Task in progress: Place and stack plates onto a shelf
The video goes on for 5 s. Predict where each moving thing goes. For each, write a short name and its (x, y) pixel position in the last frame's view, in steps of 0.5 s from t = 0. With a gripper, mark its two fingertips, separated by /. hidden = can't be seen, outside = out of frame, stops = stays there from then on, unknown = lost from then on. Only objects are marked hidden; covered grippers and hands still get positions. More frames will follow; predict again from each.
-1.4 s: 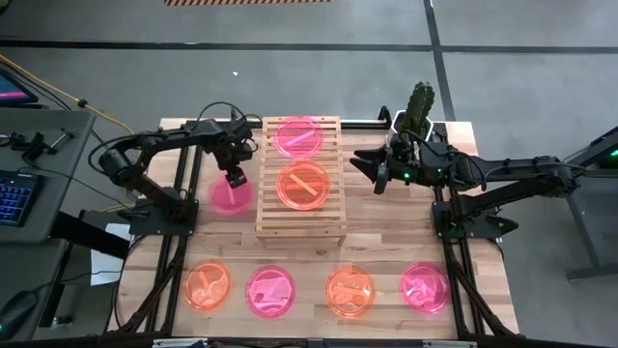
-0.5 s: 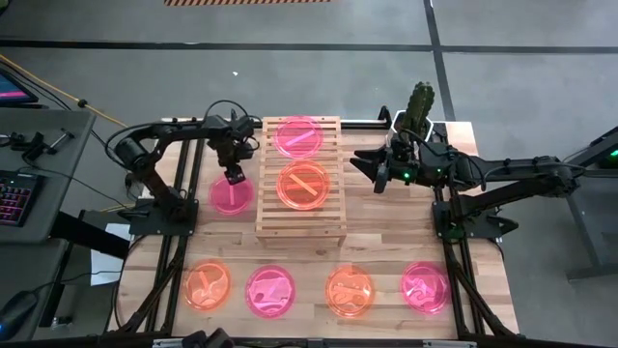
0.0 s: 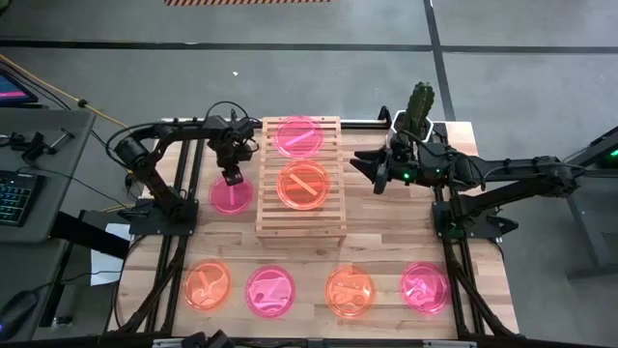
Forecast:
pink plastic plate: (231, 194) (232, 192) (234, 190) (235, 189) (235, 189) (234, 191) (235, 175) (238, 130) (258, 122) (282, 124) (301, 127)
robot's left gripper: (229, 173)/(231, 177) (225, 169)/(225, 169) (226, 168)/(227, 168) (229, 163)/(231, 169) (229, 168)/(232, 174) (229, 173)/(231, 177) (215, 169)/(215, 169) (216, 121)/(216, 121) (225, 87)/(225, 87) (269, 106)/(269, 106) (279, 120)/(279, 120)

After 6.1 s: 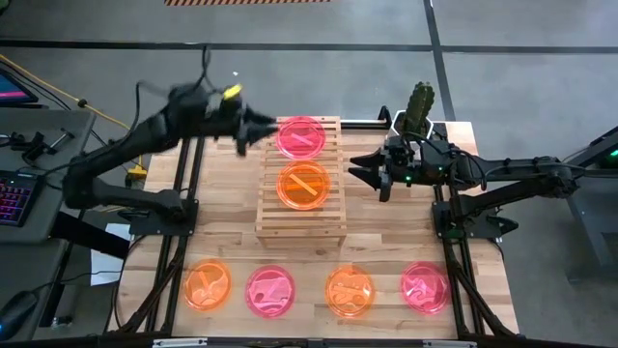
orange plastic plate: (350, 291) (350, 291) (350, 291) (350, 291) (350, 291) (354, 294) (331, 246) (307, 195) (306, 190) (304, 185) (303, 185)
robot's left gripper: (276, 121)/(278, 129) (268, 143)/(269, 154) (268, 143)/(269, 154) (268, 143)/(269, 154) (268, 143)/(269, 154) (268, 142)/(269, 153) stops
robot's right gripper: (349, 168)/(351, 161) (349, 172)/(350, 165) (377, 257)/(382, 252) (368, 280)/(376, 277) (367, 281)/(370, 280) (373, 278)/(373, 278) (369, 269)/(369, 269) (333, 176)/(333, 176) (330, 174)/(330, 174) (324, 166)/(326, 166) (330, 165)/(336, 160)

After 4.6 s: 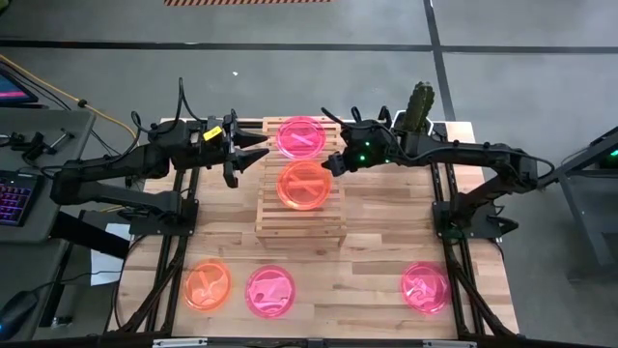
orange plastic plate: (207, 284) (207, 284) (207, 284) (207, 284) (207, 284) (207, 284) (207, 284) (207, 285) (209, 287) (212, 290) (231, 269)
robot's left gripper: (267, 138)/(269, 149) (267, 138)/(269, 149) (267, 137)/(269, 148) (267, 137)/(269, 147) (267, 160)/(266, 169) (221, 239)/(219, 249) (217, 251)/(215, 261) (217, 254)/(214, 264) (217, 260)/(214, 268) (217, 262)/(217, 263) (210, 264)/(210, 264)
robot's right gripper: (322, 166)/(326, 164) (336, 168)/(342, 162) (344, 176)/(349, 167) (341, 173)/(345, 164) (343, 178)/(346, 168) (345, 180)/(349, 171) stops

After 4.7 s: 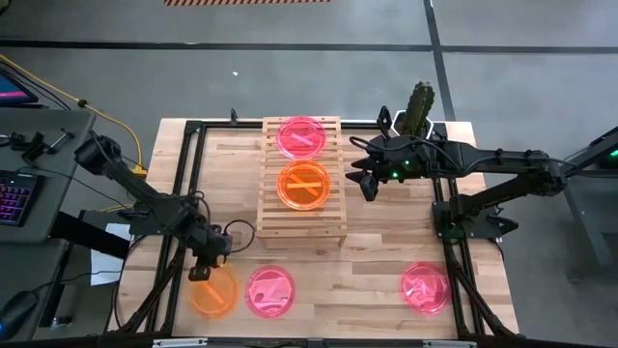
orange plastic plate: (212, 291) (243, 254) (275, 217) (301, 186) stops
robot's left gripper: (216, 267)/(216, 267) (210, 262)/(210, 262) (247, 199)/(247, 199) (285, 160)/(285, 160) (289, 158)/(289, 158) (288, 157)/(290, 160) (281, 136)/(285, 142) (272, 144)/(272, 153) stops
robot's right gripper: (346, 175)/(351, 167) (347, 176)/(352, 167) (347, 176)/(352, 167) (347, 176)/(352, 167) (347, 176)/(352, 166) (347, 176)/(352, 166) (347, 176)/(352, 166) (346, 181)/(350, 172) (388, 226)/(393, 217) (422, 268)/(428, 259) (420, 266)/(426, 258)

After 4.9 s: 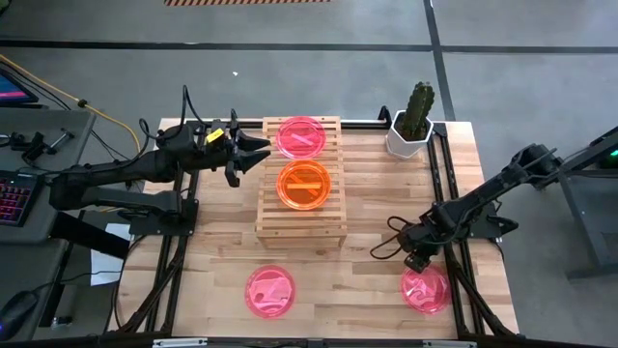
pink plastic plate: (425, 287) (425, 287) (425, 287) (417, 284) (394, 296) (348, 268) (318, 185) (300, 137) stops
robot's left gripper: (270, 142)/(271, 151) (270, 142)/(271, 151) (270, 142)/(271, 151) (270, 142)/(271, 151) (248, 123)/(250, 132) (249, 121)/(251, 130) (238, 112)/(236, 121) (229, 114)/(226, 125) (231, 115)/(228, 125) (250, 129)/(249, 138) (254, 131)/(253, 140)
robot's right gripper: (419, 266)/(426, 259) (420, 270)/(426, 262) (425, 270)/(429, 263) (429, 267)/(430, 266) (416, 285)/(416, 285) (368, 253)/(368, 253) (331, 155)/(331, 155) (321, 126)/(321, 126) (321, 118)/(326, 118) (349, 141)/(356, 135) (362, 168)/(365, 160)

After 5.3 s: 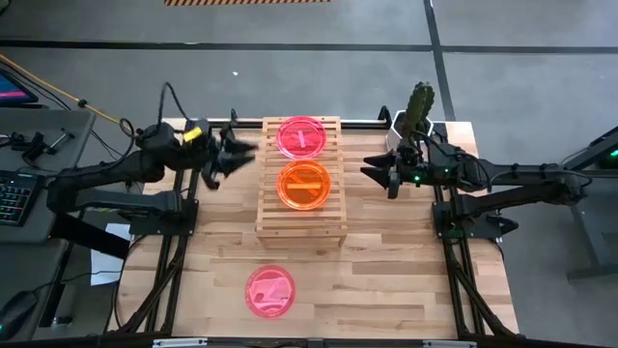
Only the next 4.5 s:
pink plastic plate: (269, 291) (269, 291) (269, 291) (271, 293) (273, 295) (270, 285) (282, 190) (297, 129) (303, 127) (303, 135)
robot's left gripper: (258, 146)/(255, 155) (233, 247)/(234, 254) (243, 270)/(249, 272) (251, 274)/(257, 277) (257, 277)/(257, 277) (242, 290)/(242, 290) (272, 177)/(272, 177) (277, 121)/(277, 121) (280, 125)/(280, 125) (280, 127)/(284, 128)

